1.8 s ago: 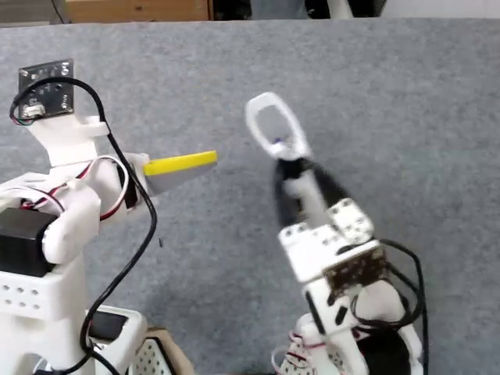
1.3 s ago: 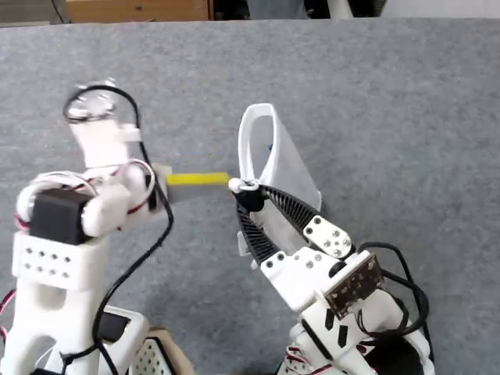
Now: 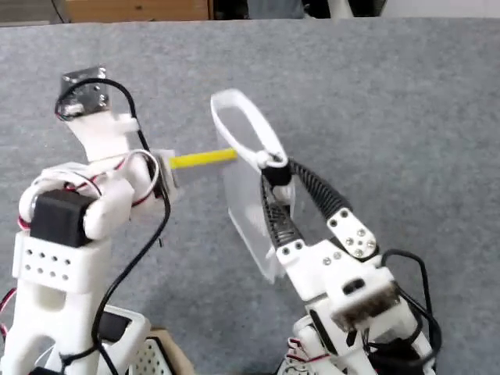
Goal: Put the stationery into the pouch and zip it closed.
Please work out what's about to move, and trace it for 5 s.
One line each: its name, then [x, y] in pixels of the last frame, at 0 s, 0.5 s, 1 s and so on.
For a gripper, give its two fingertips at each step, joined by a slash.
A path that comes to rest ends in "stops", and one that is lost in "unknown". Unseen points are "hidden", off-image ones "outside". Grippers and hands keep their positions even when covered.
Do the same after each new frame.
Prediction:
translucent zipper pouch: [253, 181] [251, 197] [244, 197] [230, 187] [233, 190] [225, 186] [220, 184] stops
wooden pencil: hidden [244, 192] [236, 192] [222, 189] [223, 191] [217, 190] stops
left gripper: [237, 153]/[235, 158] [231, 129]/[230, 135] [231, 142]/[230, 147] [207, 155]/[206, 159] [202, 170]/[200, 173] [195, 165]/[195, 168] [191, 162]/[191, 165] stops
right gripper: [264, 172]/[287, 160] [255, 198]/[278, 185] [246, 203]/[269, 190] [244, 204]/[265, 190] [245, 204]/[272, 184] [251, 209]/[290, 175] [259, 230]/[298, 191] [262, 248]/[290, 216] [250, 232]/[260, 216] [255, 231]/[263, 215] [263, 236]/[270, 220]

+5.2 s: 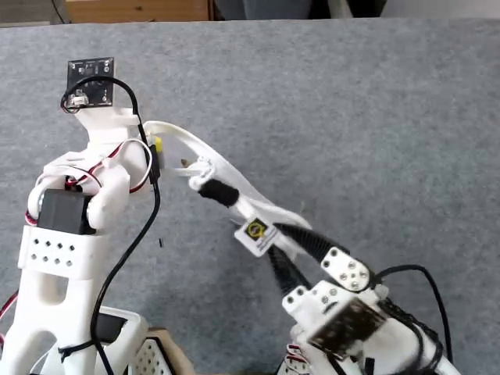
translucent zipper pouch: [220, 184] [220, 184] [220, 184] [222, 184] [224, 199] [219, 217] [250, 226] [260, 230] [286, 211] [295, 194] [299, 180]
blue pen: [206, 191] [206, 191] [206, 191] [206, 191] [219, 194] [234, 200] [246, 205] [250, 207] [248, 201] [248, 198] [249, 196]
wooden pencil: [214, 190] [214, 190] [214, 190] [214, 190] [223, 191] hidden [256, 213] [261, 211] hidden hidden hidden
green marker with white cap: hidden hidden hidden hidden hidden hidden hidden [244, 245] [268, 233] [278, 220] [283, 208]
peach and light blue pen: hidden hidden hidden hidden hidden hidden hidden hidden [286, 245] [292, 231] [299, 214]
left gripper: [191, 161]/[191, 164] [191, 161]/[191, 164] [191, 161]/[191, 164] [192, 159]/[192, 162] [211, 135]/[211, 140] [218, 108]/[217, 113] [216, 123]/[215, 128] [214, 150]/[213, 155] [213, 162]/[212, 167] stops
right gripper: [266, 239]/[273, 224] [273, 209]/[279, 192] [288, 182]/[297, 170] [306, 169]/[315, 163] [311, 167]/[320, 162] [319, 160]/[328, 156] [342, 135]/[353, 132] [337, 88]/[348, 85] [365, 27]/[375, 25] outside outside

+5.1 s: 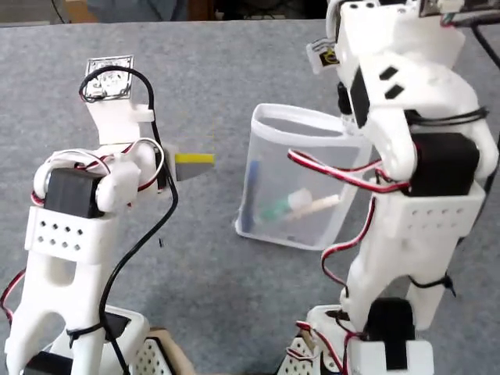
translucent zipper pouch: [300, 177] [319, 168] [392, 153] [337, 142] [304, 161] [287, 180] [286, 185] [287, 184] [291, 184] [307, 188] [310, 178]
blue pen: [249, 196] [273, 197] [352, 191] [328, 181] [331, 187] [328, 201] [327, 203] [329, 198] [330, 195] hidden hidden
wooden pencil: hidden hidden hidden hidden [328, 187] [323, 201] [322, 205] [323, 203] [323, 201] hidden [342, 199]
green marker with white cap: [284, 205] [305, 195] [383, 166] [330, 145] [310, 167] [301, 178] [300, 179] [301, 177] [303, 177] [310, 180] [316, 183]
peach and light blue pen: [301, 210] [320, 193] [395, 155] hidden [285, 160] [282, 171] [281, 173] hidden hidden hidden hidden
left gripper: [215, 159]/[214, 163] [215, 159]/[214, 163] [215, 159]/[214, 163] [216, 159]/[216, 163] [199, 158]/[198, 163] [203, 189]/[201, 194] [215, 218]/[212, 222] [236, 203]/[231, 189] [259, 184]/[250, 153] [279, 192]/[267, 157] [283, 191]/[266, 155]
right gripper: outside outside outside outside [295, 19]/[303, 11] [292, 39]/[302, 31] [294, 51]/[303, 43] [295, 55]/[303, 48] [295, 58]/[303, 51] [296, 57]/[305, 50] [331, 49]/[340, 43]

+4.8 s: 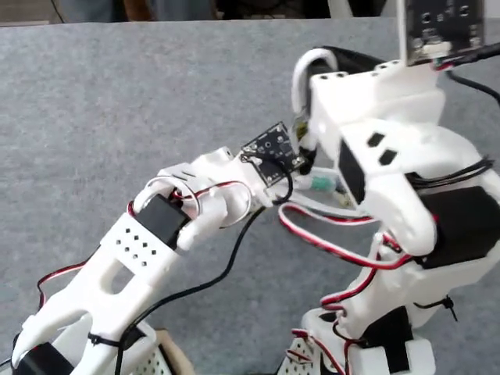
translucent zipper pouch: [319, 191] [298, 157] [259, 162] [248, 162] [241, 167] [241, 167] [240, 172] [237, 179] stops
green marker with white cap: [316, 183] hidden hidden hidden [216, 197] [217, 197] [216, 201] [214, 206] hidden hidden hidden
left gripper: [287, 195]/[274, 160] [276, 186]/[254, 147] [252, 185]/[227, 144] [243, 182]/[216, 139] [247, 191]/[216, 140] [256, 191]/[220, 138] [241, 184]/[204, 135] [217, 182]/[182, 135] [227, 185]/[194, 138] [243, 189]/[212, 142] [249, 191]/[219, 143]
right gripper: [310, 54]/[320, 47] [361, 42]/[372, 37] [387, 47]/[400, 41] [382, 69]/[393, 63] [382, 82]/[392, 77] stops

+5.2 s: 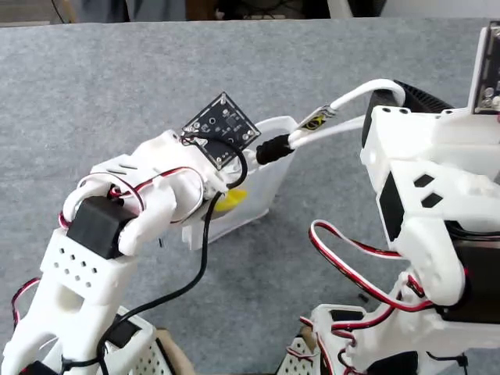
translucent zipper pouch: [237, 183] [233, 172] [233, 169] [233, 172] [210, 180] [195, 187] [184, 192] [180, 191] [180, 191] [202, 184] [199, 190]
left gripper: [248, 191]/[219, 143] [234, 169]/[227, 158] [236, 166]/[233, 162] [240, 169]/[237, 164] [225, 173]/[222, 168] [214, 176]/[211, 171] [205, 176]/[202, 171] [200, 175]/[197, 170] [198, 173]/[195, 169] [223, 168]/[219, 164] [227, 165]/[217, 157]
right gripper: [383, 85]/[394, 80] [381, 85]/[392, 80] [383, 85]/[394, 80] [420, 81]/[432, 76] [433, 80]/[443, 75] [429, 81]/[439, 77] [413, 90]/[424, 87] [404, 99]/[415, 96] [402, 102]/[412, 99] [445, 58]/[457, 55] [432, 48]/[445, 44]

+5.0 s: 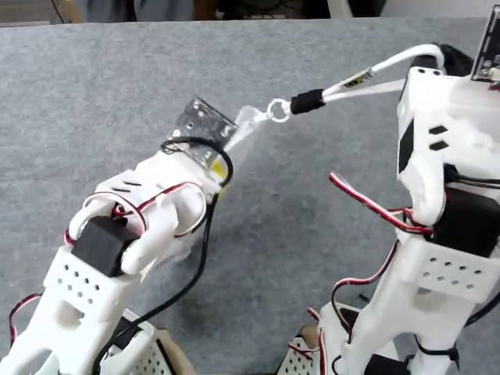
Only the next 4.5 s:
translucent zipper pouch: [199, 190] [262, 219] [243, 191] [273, 239] [311, 236] [264, 234] [263, 233] [256, 289] [259, 285] [261, 281]
blue pen: hidden [223, 252] [207, 232] [256, 278] hidden hidden hidden hidden hidden [308, 298]
wooden pencil: hidden [230, 250] [211, 228] [249, 270] hidden hidden hidden [297, 309] [299, 306] [300, 303]
green marker with white cap: hidden [250, 243] [219, 214] [262, 262] hidden [273, 255] [275, 263] [281, 309] [286, 300] [290, 292]
peach and light blue pen: hidden [237, 219] [230, 197] hidden hidden hidden hidden hidden hidden hidden
left gripper: [227, 165]/[217, 157] [230, 165]/[205, 146] [231, 148]/[202, 134] [236, 152]/[209, 137] [233, 162]/[206, 145] [218, 162]/[193, 143] [214, 166]/[191, 146] [230, 227]/[214, 195] [213, 233]/[197, 200] [195, 239]/[180, 205]
right gripper: [432, 48]/[445, 44] [407, 52]/[419, 48] [357, 27]/[369, 21] [374, 32]/[387, 25] [331, 57]/[343, 50] [208, 115]/[218, 105] [250, 174]/[261, 166] [314, 206]/[322, 196] [326, 192]/[335, 183] [339, 178]/[349, 170]

